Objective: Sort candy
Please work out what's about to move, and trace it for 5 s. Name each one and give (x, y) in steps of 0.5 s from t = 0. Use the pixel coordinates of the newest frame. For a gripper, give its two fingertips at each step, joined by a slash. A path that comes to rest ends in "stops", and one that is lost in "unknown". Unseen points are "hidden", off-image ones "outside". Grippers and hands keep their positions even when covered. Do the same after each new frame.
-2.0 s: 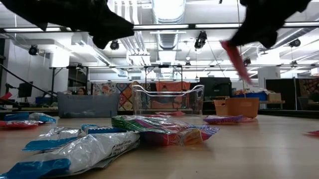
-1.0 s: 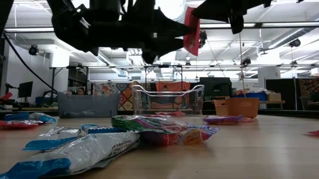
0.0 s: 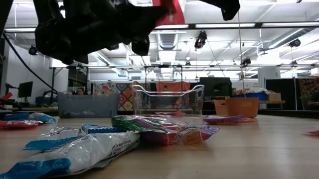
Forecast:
red candy packet: (168, 8) (172, 11) (172, 16) (172, 16) (174, 15) (174, 14) (174, 13) (172, 26) (178, 77) (180, 96) (173, 113)
robot's left gripper: (166, 11)/(166, 11) (171, 16)/(171, 16) (172, 23)/(172, 23) (171, 24)/(171, 24) (174, 22)/(174, 22) (174, 22)/(174, 22) (174, 22)/(174, 20) (159, 46)/(158, 37) (128, 30)/(124, 19) (121, 36)/(117, 25) (123, 49)/(121, 41)
robot's right gripper: outside (169, 8)/(170, 22) outside/(164, 4) outside (184, 3)/(180, 20) (172, 5)/(171, 12) (171, 6)/(171, 7) (170, 26)/(170, 27) (177, 78)/(177, 78) (176, 92)/(176, 91) (175, 69)/(176, 69)

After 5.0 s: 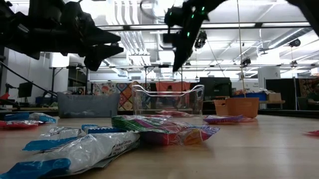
blue and white candy bar: (42, 118) (42, 118) (42, 118) (42, 118) (42, 118) (46, 112) (68, 89) (96, 68) (95, 82) (94, 95) (93, 106)
robot's left gripper: (123, 49)/(121, 41) (121, 75)/(119, 68) (52, 102)/(48, 101) (37, 109)/(28, 112) (42, 118)/(35, 122) (43, 117)/(42, 117) (78, 82)/(78, 82) (99, 69)/(99, 69) (93, 91)/(93, 92) (92, 101)/(92, 102) (91, 100)/(92, 102)
robot's right gripper: (175, 69)/(176, 69) (180, 30)/(180, 35) (201, 28)/(198, 35) (208, 29)/(204, 36) (210, 32)/(205, 39) (210, 32)/(205, 39) (219, 28)/(212, 36) (228, 28)/(221, 37) (231, 32)/(224, 41) (228, 30)/(222, 40) (225, 33)/(220, 41)

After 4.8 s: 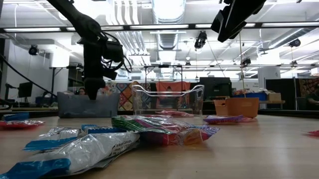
blue and white candy bar: (93, 103) (93, 111) stops
purple Haribo gummy bag: (223, 119) (223, 119) (223, 119) (223, 119) (223, 119) (221, 119) (219, 118) (219, 119) (219, 119) (216, 119) (212, 117)
robot's left gripper: (92, 100)/(92, 102) (94, 88)/(95, 89) (115, 50)/(116, 49) (120, 49)/(119, 46) (123, 50)/(122, 47) (130, 54)/(130, 52) (143, 55)/(142, 52) (155, 66)/(153, 62) (156, 64)/(153, 60) (157, 61)/(155, 57) (157, 61)/(155, 56)
robot's right gripper: (228, 30)/(222, 40) (219, 41)/(218, 48) (227, 64)/(228, 69) (237, 96)/(231, 95) (230, 120)/(225, 116) (225, 123)/(225, 122) (220, 108)/(220, 108) (201, 80)/(201, 80) (224, 103)/(221, 101) (222, 124)/(219, 117) (219, 123)/(219, 123)

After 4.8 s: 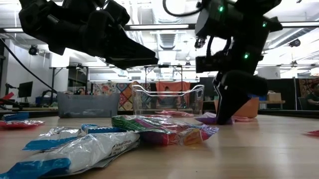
purple Haribo gummy bag: (215, 119) (209, 114) (202, 110) (197, 107) (197, 112) (197, 116) (197, 120) (195, 119) (192, 107) (184, 86) (182, 81)
robot's left gripper: (157, 61)/(155, 56) (158, 67)/(155, 63) (175, 88)/(173, 88) (179, 94)/(178, 95) (183, 99)/(183, 99) (166, 84)/(165, 84) (166, 83)/(166, 83) (167, 81)/(167, 81) (170, 77)/(169, 77) (171, 77)/(167, 78) (170, 80)/(166, 81)
robot's right gripper: (220, 124)/(219, 123) (208, 111)/(208, 111) (202, 104)/(202, 104) (195, 89)/(195, 89) (198, 90)/(198, 90) (203, 97)/(201, 98) (212, 126)/(202, 120) (202, 127)/(201, 126) (195, 106)/(195, 106) (183, 83)/(183, 83) (184, 85)/(184, 85)

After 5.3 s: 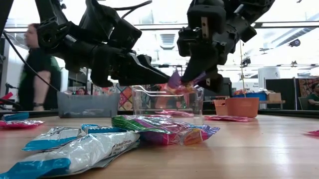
purple Haribo gummy bag: (183, 83) (175, 74) (172, 82) (171, 63) (171, 42) (180, 45) (193, 52) (225, 80) (226, 90) (226, 98) hidden
robot's left gripper: (169, 80)/(166, 82) (170, 79)/(168, 80) (165, 87)/(165, 87) (164, 68)/(164, 68) (165, 48)/(165, 48) (166, 48)/(167, 46) (149, 47)/(149, 42) (137, 46)/(137, 42) (137, 53)/(137, 50) (137, 55)/(138, 52) (136, 56)/(137, 52)
robot's right gripper: (183, 82)/(183, 82) (172, 70)/(172, 70) (171, 58)/(171, 64) (188, 40)/(187, 53) (178, 40)/(178, 49) (171, 43)/(171, 43) (197, 63)/(197, 63) (228, 85)/(229, 85) (228, 93)/(228, 93) (227, 94)/(231, 94) (225, 83)/(232, 83)

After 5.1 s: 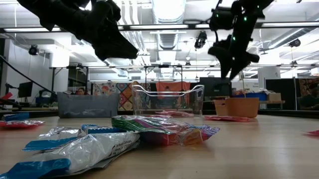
red candy packet: (157, 117) (157, 117) (157, 117) (157, 117) (159, 117) (162, 117) (167, 100) (171, 83) (173, 76) (174, 70) (174, 64)
robot's left gripper: (136, 57)/(137, 53) (148, 81)/(149, 78) (158, 104)/(163, 106) (158, 111)/(165, 114) (163, 117)/(168, 119) (164, 116)/(164, 116) (170, 94)/(170, 94) (175, 75)/(175, 75) (178, 69)/(178, 69) (178, 66)/(179, 65) (163, 42)/(164, 39)
robot's right gripper: (223, 78)/(230, 78) (210, 52)/(214, 55) (210, 42)/(214, 46) (211, 43)/(215, 47) (212, 47)/(216, 50) (212, 47)/(216, 51) (205, 46)/(205, 48) (199, 62)/(198, 61) (191, 75)/(190, 72) (188, 71)/(188, 71) (186, 62)/(186, 62)

